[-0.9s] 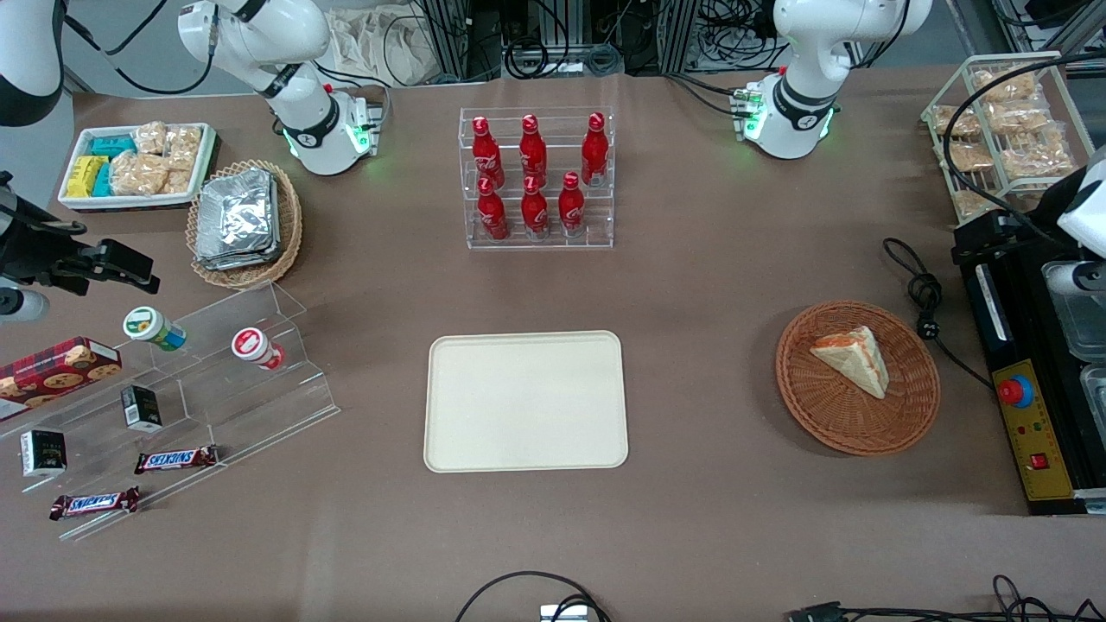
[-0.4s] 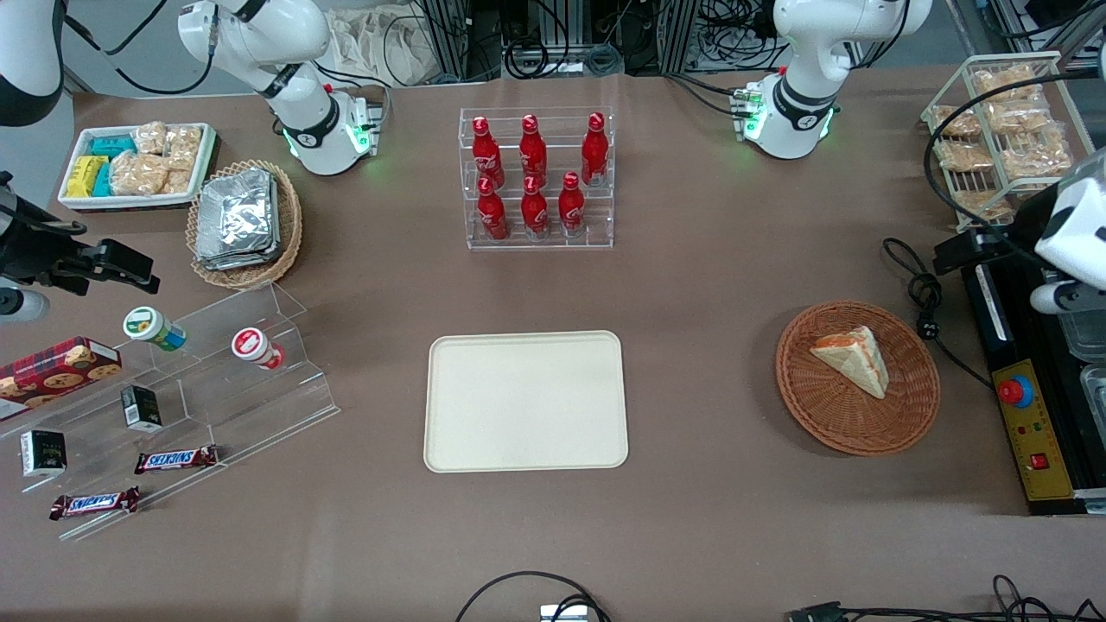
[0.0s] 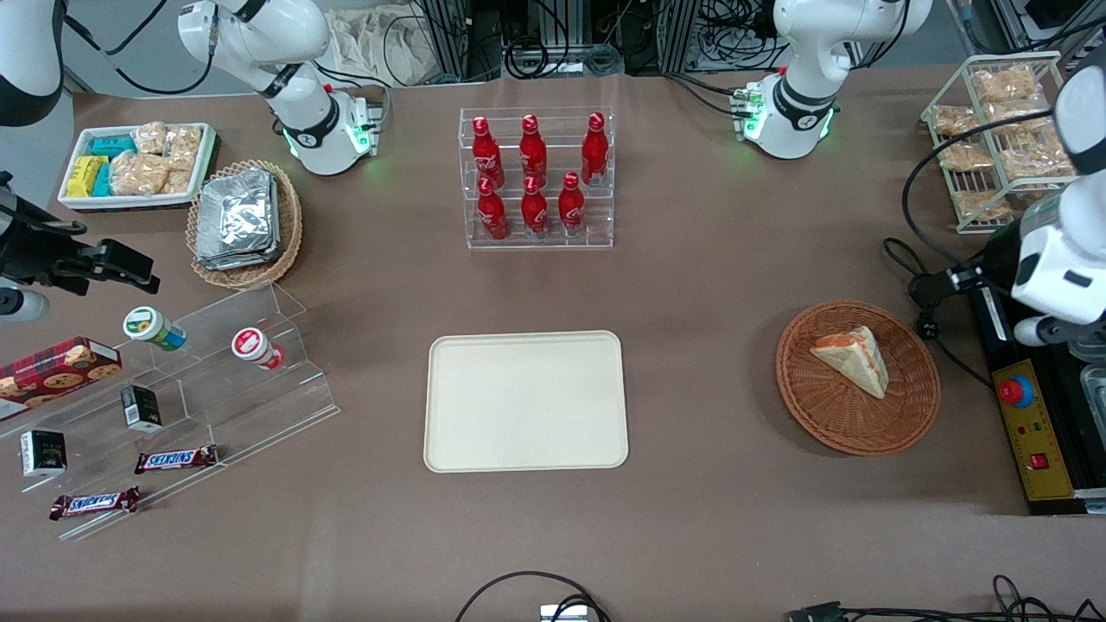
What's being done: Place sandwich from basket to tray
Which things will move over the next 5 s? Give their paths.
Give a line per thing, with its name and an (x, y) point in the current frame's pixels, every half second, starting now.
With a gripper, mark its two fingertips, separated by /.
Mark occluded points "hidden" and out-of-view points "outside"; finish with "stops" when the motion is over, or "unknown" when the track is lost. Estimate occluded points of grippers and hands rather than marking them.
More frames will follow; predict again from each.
triangular sandwich: (854, 359) (854, 359) (854, 359) (854, 359) (854, 359) (854, 359) (856, 359) (865, 355) (874, 352) (882, 349) (888, 349)
gripper: (919, 298)/(978, 278) (881, 326)/(926, 299) (865, 331)/(900, 300) (855, 345)/(884, 312) (856, 356)/(883, 322) (850, 365)/(874, 331) (843, 369)/(865, 335) (842, 363)/(854, 344) (848, 351)/(860, 340) (876, 329)/(886, 327) (883, 330)/(894, 330)

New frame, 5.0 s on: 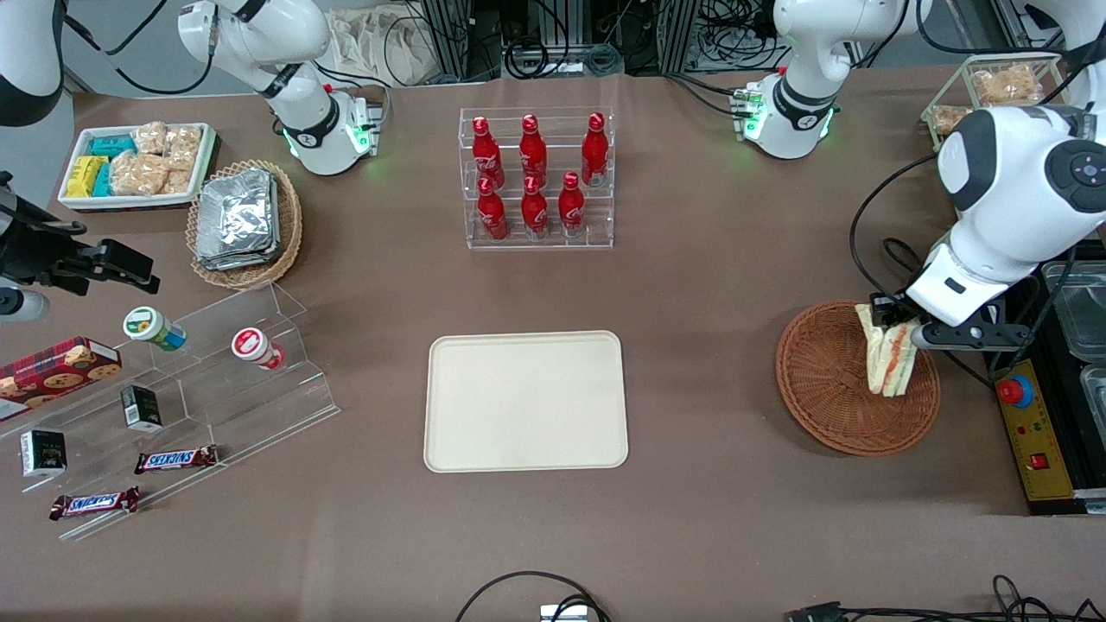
triangular sandwich: (888, 349) (856, 354) (771, 364) (686, 375) (634, 390) (600, 396) (591, 394) (584, 391) stops
gripper: (883, 330)/(894, 330) (854, 332)/(866, 333) (760, 340)/(772, 339) (680, 345)/(692, 344) (627, 364)/(637, 364) (598, 376)/(607, 375) (590, 374)/(599, 374) (580, 372)/(589, 372) (574, 377)/(595, 377) (564, 387)/(610, 379) (621, 407)/(671, 389)

